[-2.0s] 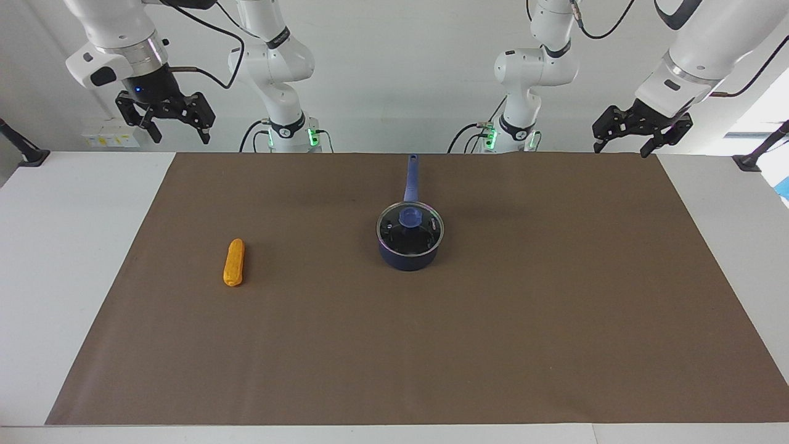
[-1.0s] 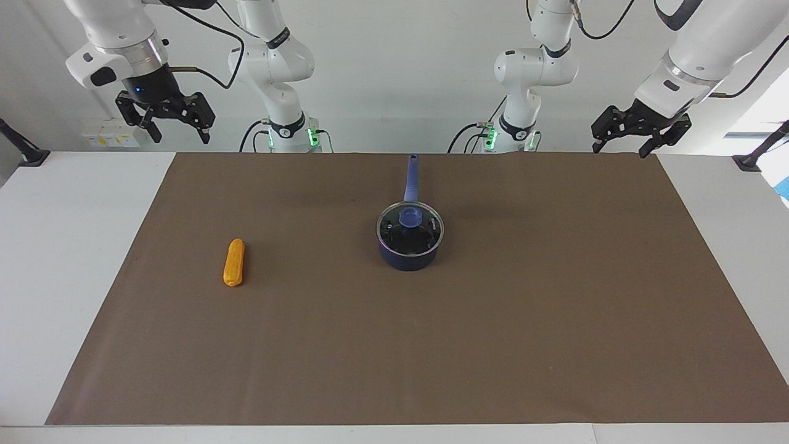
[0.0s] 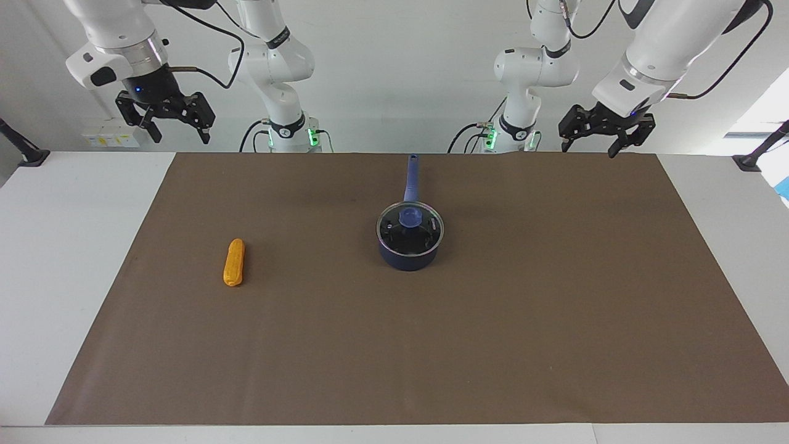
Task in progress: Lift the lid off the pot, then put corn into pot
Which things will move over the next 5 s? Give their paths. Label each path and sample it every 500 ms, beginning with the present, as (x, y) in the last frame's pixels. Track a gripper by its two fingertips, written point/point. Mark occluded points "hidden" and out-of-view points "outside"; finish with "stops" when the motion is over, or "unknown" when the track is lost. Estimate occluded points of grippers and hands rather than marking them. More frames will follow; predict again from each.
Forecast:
robot's left gripper: (567, 149)/(610, 154) (518, 163)/(560, 165) (483, 174)/(524, 176) (442, 192)/(480, 192) (406, 210)/(442, 209) (396, 217)/(431, 217) (396, 222)/(430, 221) (396, 222)/(430, 222) (397, 222)/(425, 222) (400, 222)/(422, 222) (407, 214)/(430, 213)
robot's right gripper: (160, 139)/(205, 141) (160, 140)/(205, 141) (166, 166)/(209, 167) (197, 244)/(235, 243) (212, 264)/(248, 262) (215, 269)/(250, 266) (219, 270)/(247, 268) (228, 271)/(243, 270) (229, 271)/(243, 270) (229, 271)/(244, 270) (218, 261)/(234, 259)

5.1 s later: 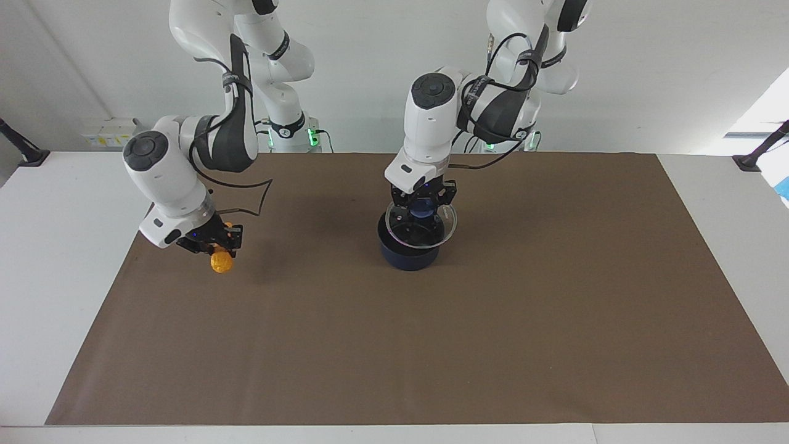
yellow corn cob: (224, 248) (242, 227) (307, 217) (370, 208) (406, 228) (411, 232) stops
glass lid with blue knob: (420, 221) (461, 224) (505, 225) (546, 215) (579, 204) (593, 203) (595, 215) (595, 238) (599, 247) (614, 249) (614, 249)
robot's left gripper: (410, 213)/(433, 213) (448, 214)/(473, 214) (494, 217)/(519, 218) (540, 206)/(566, 208) (575, 195)/(601, 197) (592, 196)/(617, 199) (594, 215)/(617, 217) (591, 239)/(612, 240) (610, 242)/(630, 243) (611, 243)/(643, 244) (615, 243)/(650, 243)
robot's right gripper: (217, 256)/(233, 255) (232, 231)/(249, 228) (299, 220)/(316, 218) (374, 212)/(390, 211) (401, 232)/(416, 231) (403, 233)/(418, 232) (403, 234)/(417, 233) (400, 233)/(421, 232) (366, 225)/(402, 224) (275, 197)/(316, 197) (212, 149)/(254, 151)

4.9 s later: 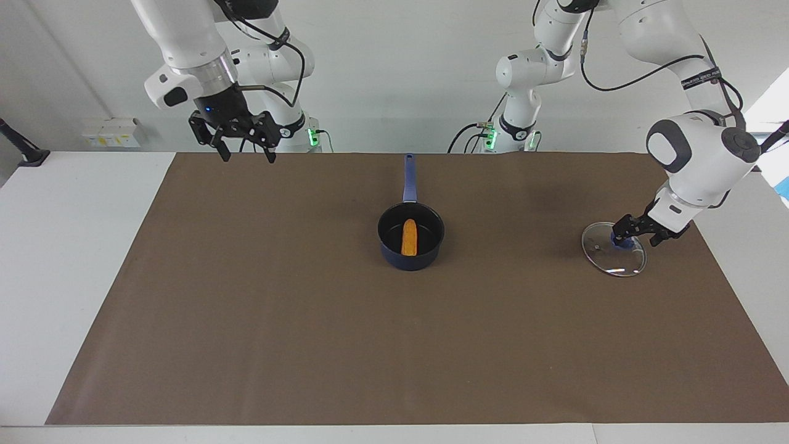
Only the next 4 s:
robot's left gripper: (618, 243)/(652, 243) (593, 231)/(630, 231) (591, 202)/(631, 203) (601, 173)/(642, 174) (602, 162)/(644, 163) (606, 153)/(649, 156) stops
robot's right gripper: (220, 153)/(262, 155) (177, 135)/(223, 135) stops

